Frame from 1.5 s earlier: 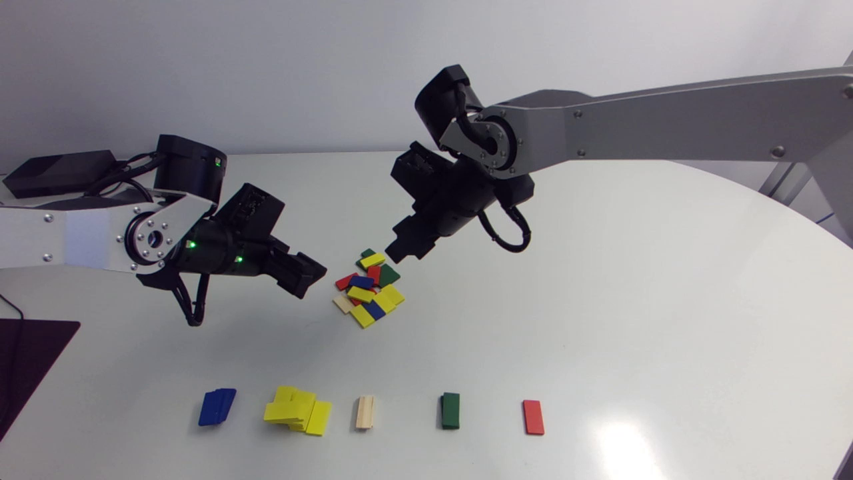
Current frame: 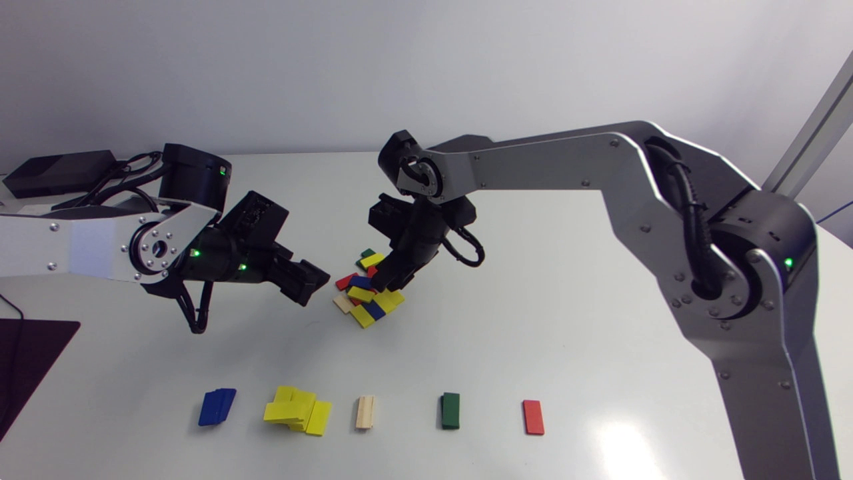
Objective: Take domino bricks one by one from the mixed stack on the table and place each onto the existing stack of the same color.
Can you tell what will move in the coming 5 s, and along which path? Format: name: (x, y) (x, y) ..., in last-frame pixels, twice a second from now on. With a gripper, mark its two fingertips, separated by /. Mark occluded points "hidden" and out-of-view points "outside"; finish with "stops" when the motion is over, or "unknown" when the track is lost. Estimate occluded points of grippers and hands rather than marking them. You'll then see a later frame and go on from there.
yellow domino brick: (393, 295) (393, 295) (393, 296) (393, 296) (393, 296) (393, 296) (398, 292) (404, 287) stops
robot's left gripper: (291, 259)/(330, 285) (282, 258)/(322, 284) (280, 255)/(320, 281) (281, 256)/(321, 282) (281, 255)/(320, 281) (280, 253)/(320, 279) (280, 253)/(320, 279) (281, 253)/(320, 279) (277, 253)/(316, 280) stops
robot's right gripper: (389, 294)/(401, 282) (378, 300)/(389, 290) (377, 308)/(388, 297) (399, 308)/(410, 298) (377, 306)/(388, 295) (365, 322)/(376, 312) (378, 316)/(389, 306) (382, 309)/(393, 299) (388, 283)/(398, 269) (416, 296)/(423, 277) (416, 300)/(421, 278)

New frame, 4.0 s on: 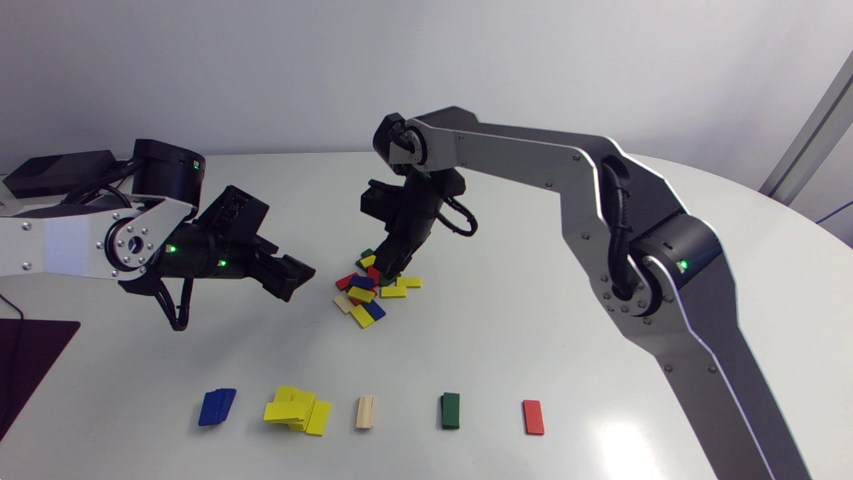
yellow domino brick: (409, 283) (409, 283) (408, 283) (407, 282) (385, 302) (356, 329) hidden hidden hidden hidden hidden
robot's left gripper: (277, 253)/(316, 280) (274, 252)/(313, 279) (274, 252)/(313, 279) (272, 253)/(310, 279) (272, 253)/(310, 279) (254, 249)/(295, 273) (208, 243)/(254, 263) (193, 255)/(241, 271) (192, 252)/(241, 269) (196, 253)/(244, 270) (199, 253)/(247, 270)
robot's right gripper: (388, 283)/(398, 269) (416, 296)/(423, 277) (416, 300)/(421, 278) (414, 292)/(416, 284) (415, 271)/(417, 263) (372, 330)/(374, 320) (325, 375)/(328, 363) (287, 402)/(290, 389) (288, 415)/(291, 401) (292, 419)/(295, 405) (290, 426)/(296, 398)

